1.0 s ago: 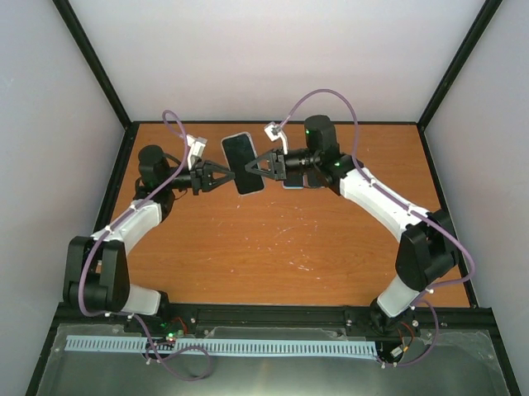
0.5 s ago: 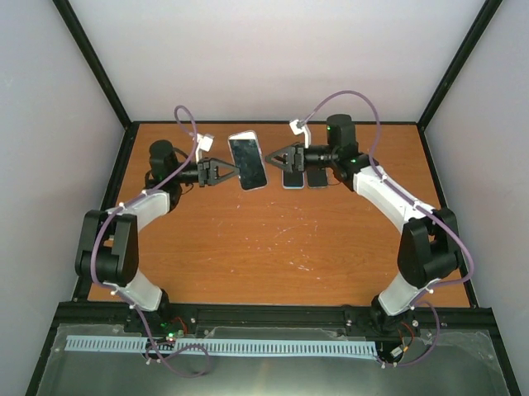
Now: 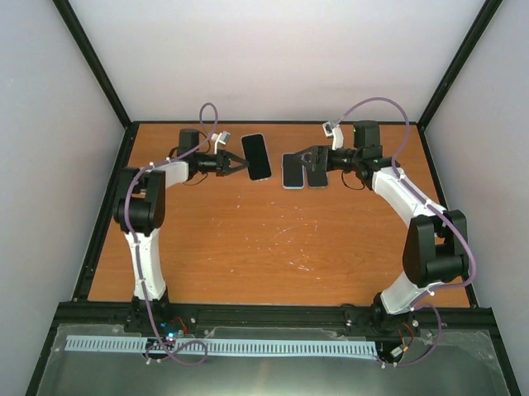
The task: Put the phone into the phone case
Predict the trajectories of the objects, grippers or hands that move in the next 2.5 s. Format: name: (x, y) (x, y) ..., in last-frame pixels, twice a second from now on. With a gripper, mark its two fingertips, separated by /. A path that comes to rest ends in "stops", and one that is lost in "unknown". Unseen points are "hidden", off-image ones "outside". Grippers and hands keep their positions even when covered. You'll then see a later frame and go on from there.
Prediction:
black phone in clear case: (256, 157) (258, 166) (263, 168) stops
robot's left gripper: (248, 165)/(248, 164) (250, 173)/(251, 172) (256, 174)/(257, 173) (253, 175)/(259, 170) (199, 146)/(213, 144) (157, 175)/(181, 176)
robot's right gripper: (295, 156)/(311, 155) (296, 157)/(312, 156) (296, 157)/(312, 156) (297, 159)/(315, 157) (335, 142)/(358, 140) (354, 177)/(381, 177)

